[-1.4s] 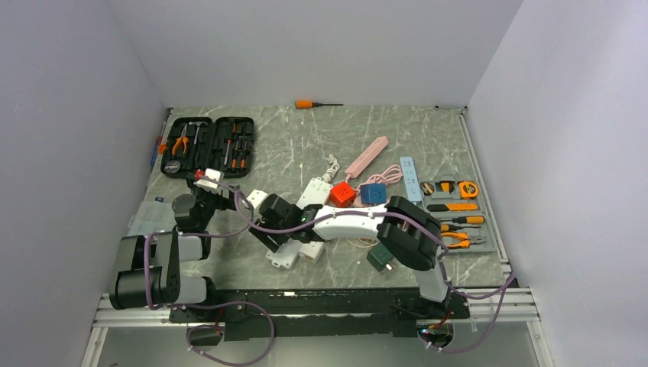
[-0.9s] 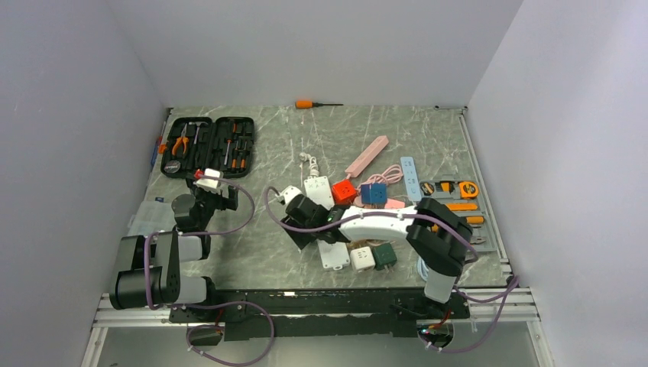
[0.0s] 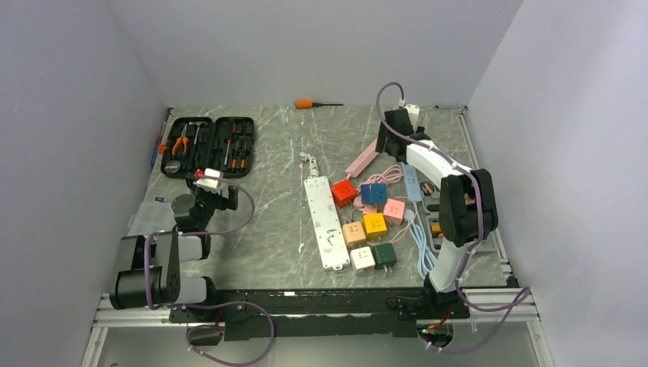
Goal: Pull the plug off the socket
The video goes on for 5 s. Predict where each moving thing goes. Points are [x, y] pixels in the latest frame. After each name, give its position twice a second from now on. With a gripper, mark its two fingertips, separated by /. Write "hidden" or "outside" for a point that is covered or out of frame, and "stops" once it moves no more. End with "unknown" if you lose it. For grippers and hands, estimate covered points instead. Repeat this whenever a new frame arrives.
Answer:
white power strip: [326, 223] [322, 224] [318, 225] [311, 227] [305, 229] stops
red cube socket: [344, 192] [337, 193] [328, 194] [320, 196] [312, 198] stops
pink power strip: [367, 157] [362, 158] [356, 160] [349, 161] [342, 163] stops
light blue power strip: [410, 178] [404, 180] [397, 181] [392, 182] [388, 182] stops
coiled pink cable: [379, 182] [370, 184] [361, 186] [353, 188] [346, 189] stops
robot's right gripper: [386, 148]/[409, 153] [404, 160]/[424, 169] [384, 163]/[402, 170] [360, 151]/[385, 157] [385, 136]/[413, 145] [402, 165]/[429, 176] [438, 168]/[465, 183] [434, 178]/[461, 193] [420, 183]/[448, 191] [422, 175]/[450, 184] [422, 176]/[450, 184]

